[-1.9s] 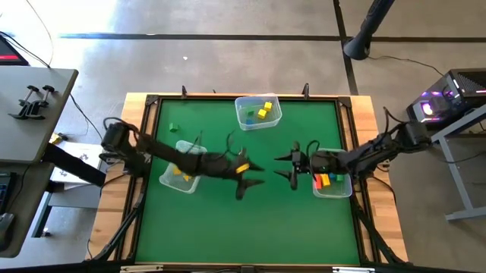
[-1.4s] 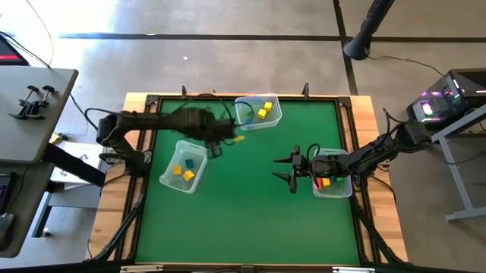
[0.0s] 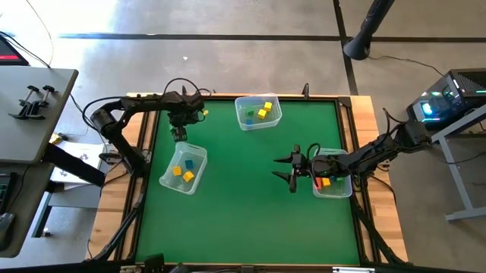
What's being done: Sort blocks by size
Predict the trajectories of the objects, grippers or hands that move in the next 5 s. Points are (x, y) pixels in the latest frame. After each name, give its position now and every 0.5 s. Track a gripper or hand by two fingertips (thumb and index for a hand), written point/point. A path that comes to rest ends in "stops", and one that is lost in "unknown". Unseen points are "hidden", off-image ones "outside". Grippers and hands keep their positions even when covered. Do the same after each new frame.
clear plastic bin: (183, 168) (183, 168) (183, 168) (183, 168) (183, 168) (183, 168) (183, 168) (183, 168) (180, 167) (175, 165) (170, 165)
yellow cube: (177, 171) (177, 171) (177, 171) (177, 171) (177, 171) (177, 171) hidden hidden hidden hidden (163, 168)
yellow cube: (188, 176) (188, 176) (188, 177) (188, 177) (188, 177) (188, 177) (188, 177) (188, 176) (185, 175) (181, 174) (177, 173)
robot's left gripper: (176, 121)/(178, 131) (173, 123)/(173, 133) (174, 126)/(174, 133) (173, 121)/(174, 125) (185, 106)/(185, 110) (202, 137)/(201, 142) (182, 164)/(181, 168) (184, 163)/(182, 171) (176, 159)/(174, 168) (172, 158)/(170, 167) (158, 168)/(159, 176)

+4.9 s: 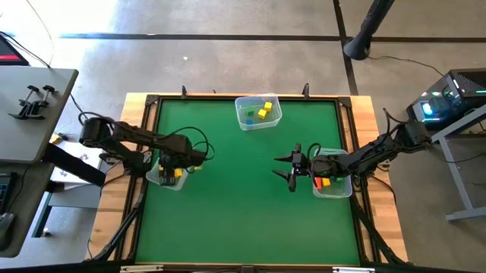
clear plastic bin: (171, 164) (167, 169) (163, 177) (163, 177) (166, 173) stops
yellow cube: (163, 168) hidden hidden (159, 180) (159, 177) stops
yellow cube: (177, 173) (175, 177) (173, 185) (173, 186) (174, 182) stops
robot's left gripper: (163, 163)/(162, 172) (155, 183)/(157, 191) (152, 188)/(155, 195) (178, 168)/(179, 175) (169, 150)/(170, 156) (159, 152)/(161, 158) (198, 132)/(200, 139) (200, 128)/(201, 134) (195, 142)/(196, 147) (194, 156)/(194, 156) (189, 154)/(189, 154)
robot's right gripper: (272, 170)/(274, 160) (272, 171)/(274, 160) (272, 170)/(274, 160) (271, 170)/(273, 159) (271, 170)/(273, 159) (272, 173)/(273, 162) (292, 165)/(293, 154) (302, 171)/(301, 159) (301, 170)/(300, 159) (304, 170)/(303, 163) (311, 171)/(309, 167)

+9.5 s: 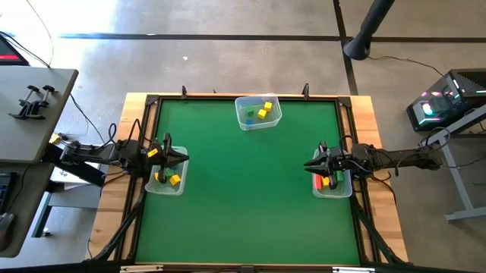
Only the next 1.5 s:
human hand: outside outside (0, 233)/(10, 227) (1, 216)/(14, 211)

